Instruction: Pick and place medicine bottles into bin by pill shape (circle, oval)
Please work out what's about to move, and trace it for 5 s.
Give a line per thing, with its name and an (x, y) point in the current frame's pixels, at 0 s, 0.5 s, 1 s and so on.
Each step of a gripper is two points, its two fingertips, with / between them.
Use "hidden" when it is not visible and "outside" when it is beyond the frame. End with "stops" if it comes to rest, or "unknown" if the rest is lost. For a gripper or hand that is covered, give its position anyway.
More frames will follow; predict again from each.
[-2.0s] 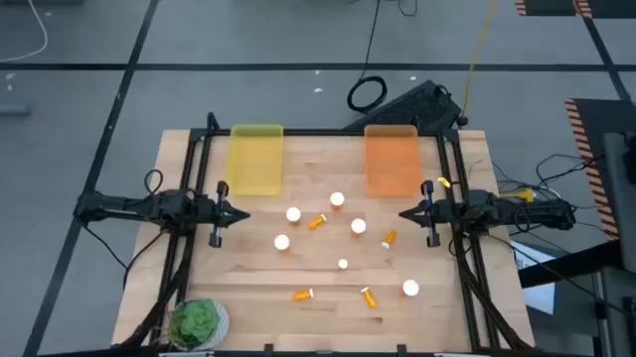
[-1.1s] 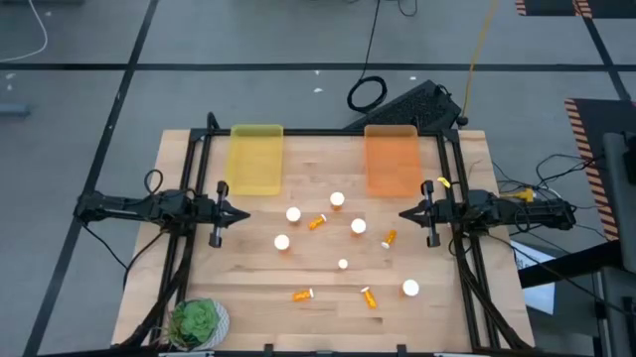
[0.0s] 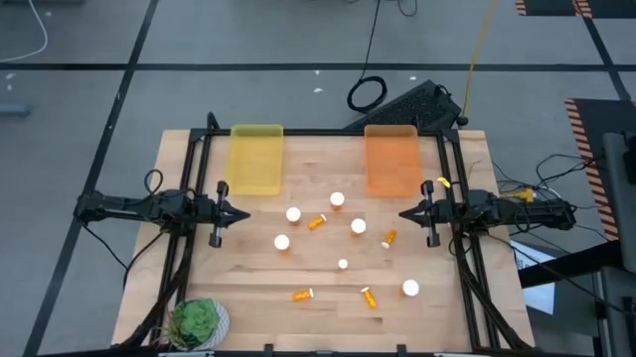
robot's left gripper: (251, 217)/(250, 217) (251, 217)/(250, 217) (251, 217)/(250, 217) (251, 217)/(250, 217) (251, 217)/(250, 217) (251, 217)/(250, 217) (250, 213)/(250, 213) (236, 196)/(236, 196) (248, 190)/(248, 191) (279, 211)/(279, 213) (288, 213)/(288, 215)
robot's right gripper: (398, 216)/(398, 216) (398, 216)/(398, 216) (398, 216)/(398, 216) (399, 214)/(399, 214) (419, 196)/(419, 196) (421, 178)/(421, 178) (406, 181)/(406, 181) (394, 192)/(394, 192) (385, 208)/(385, 208) (390, 221)/(390, 221) (393, 233)/(392, 227)

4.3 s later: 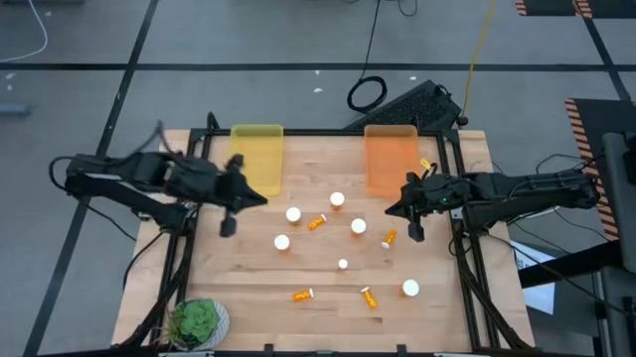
small amber pill bottle with white cap: (389, 239) (389, 239) (389, 239) (389, 239) hidden hidden hidden hidden (379, 240) (368, 237) (368, 223)
robot's left gripper: (269, 203)/(269, 205) (288, 214)/(288, 215) (288, 214)/(288, 215) (288, 214)/(288, 216) (288, 214)/(288, 216) (288, 214)/(288, 216) (288, 214)/(288, 216) (288, 214)/(288, 216) (289, 214)/(289, 215) (295, 212)/(295, 213) (307, 209)/(307, 213)
robot's right gripper: (386, 212)/(386, 212) (393, 229)/(393, 228) (392, 239)/(389, 227) (392, 237)/(387, 226) (396, 237)/(389, 227) (396, 236)/(391, 228) (395, 235)/(392, 229) (394, 235)/(392, 229) (384, 242)/(382, 235) (369, 240)/(367, 233) (363, 235)/(360, 228)

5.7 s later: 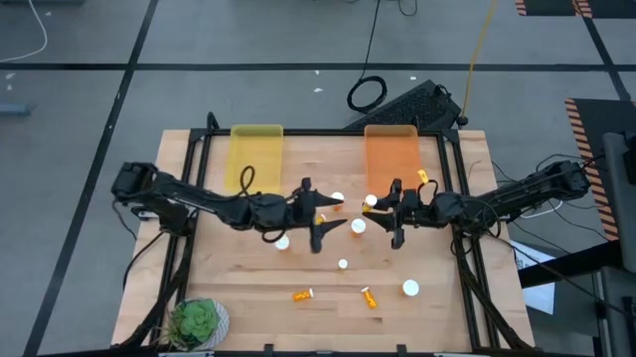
robot's left gripper: (345, 202)/(349, 220) (367, 201)/(369, 219) (366, 201)/(368, 214) (367, 202)/(368, 214) (367, 204)/(368, 212) (367, 205)/(368, 212) (367, 205)/(368, 213) (365, 201)/(366, 208) (358, 201)/(360, 209) (355, 204)/(356, 211) (354, 205)/(355, 212)
robot's right gripper: (363, 211)/(363, 205) (362, 212)/(362, 205) (361, 212)/(361, 206) (361, 212)/(361, 206) (361, 213)/(361, 206) (361, 213)/(361, 205) (360, 223)/(361, 202) (377, 224)/(381, 205) (382, 209)/(386, 187) (363, 213)/(364, 191) (358, 213)/(359, 194)

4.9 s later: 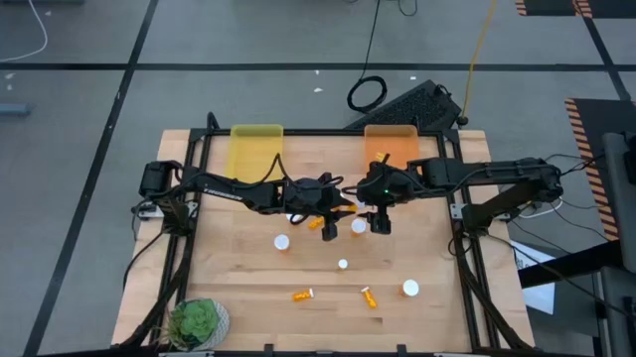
small amber pill bottle with white cap: (357, 205) (357, 206) (357, 206) (357, 206) (357, 205) (358, 198) (359, 188) hidden hidden hidden hidden
robot's left gripper: (354, 205)/(355, 212) (354, 205)/(355, 212) (354, 205)/(355, 213) (355, 204)/(356, 212) (355, 205)/(356, 212) (354, 204)/(356, 217) (342, 196)/(345, 215) (329, 176)/(332, 193) (330, 168)/(333, 184) stops
robot's right gripper: (358, 214)/(359, 193) (358, 211)/(359, 198) (359, 210)/(358, 202) (359, 211)/(359, 199) (359, 210)/(359, 200) (360, 210)/(360, 201) (362, 195)/(362, 187) (376, 154)/(378, 147) (395, 131)/(399, 126) (399, 137)/(403, 132) (399, 139)/(403, 134)

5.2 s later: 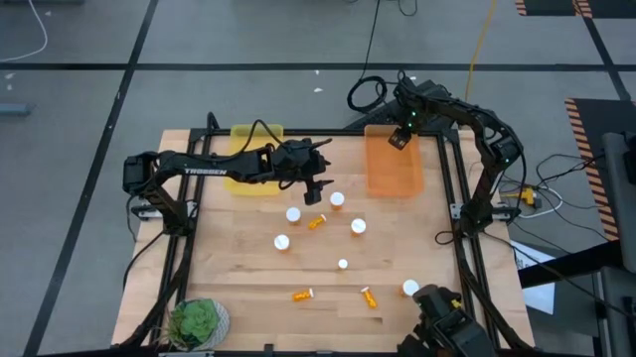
small amber pill bottle with white cap: (317, 222) (317, 222) (317, 222) (317, 222) hidden hidden hidden hidden hidden hidden (329, 197)
robot's left gripper: (330, 164)/(333, 181) (330, 166)/(333, 182) (327, 185)/(329, 203) (315, 204)/(319, 221) (314, 214)/(318, 230) (313, 215)/(316, 230) (312, 216)/(316, 231) (313, 218)/(315, 228) (313, 221)/(315, 227) (319, 212)/(320, 218) (328, 194)/(329, 201)
robot's right gripper: (400, 138)/(404, 133) (400, 135)/(407, 127) (389, 145)/(397, 136) (387, 179)/(393, 167) (387, 185)/(392, 173) (387, 185)/(392, 173) (387, 185)/(391, 173) (387, 185)/(391, 173) (387, 185)/(391, 173) (386, 186)/(390, 173) (369, 195)/(372, 181)

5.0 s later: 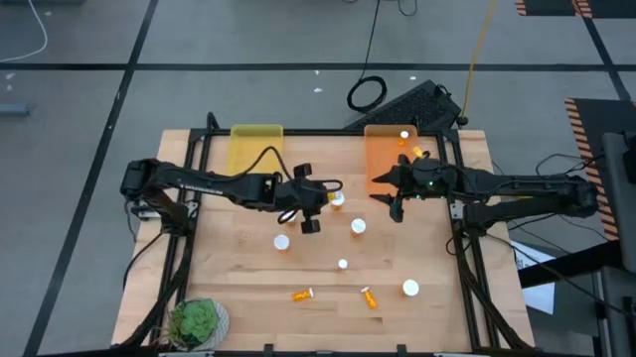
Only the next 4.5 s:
robot's left gripper: (328, 194)/(329, 201) (330, 197)/(330, 205) (332, 200)/(332, 207) (332, 201)/(333, 208) (332, 199)/(333, 209) (323, 195)/(325, 214) (318, 188)/(321, 204) (320, 187)/(323, 203) stops
robot's right gripper: (369, 195)/(372, 181) (347, 207)/(348, 192) (339, 210)/(340, 195) (339, 207)/(340, 198) (339, 207)/(340, 199) (342, 202)/(343, 195) (361, 172)/(363, 165) (375, 137)/(378, 131) (382, 142)/(385, 137) (383, 141)/(385, 136)

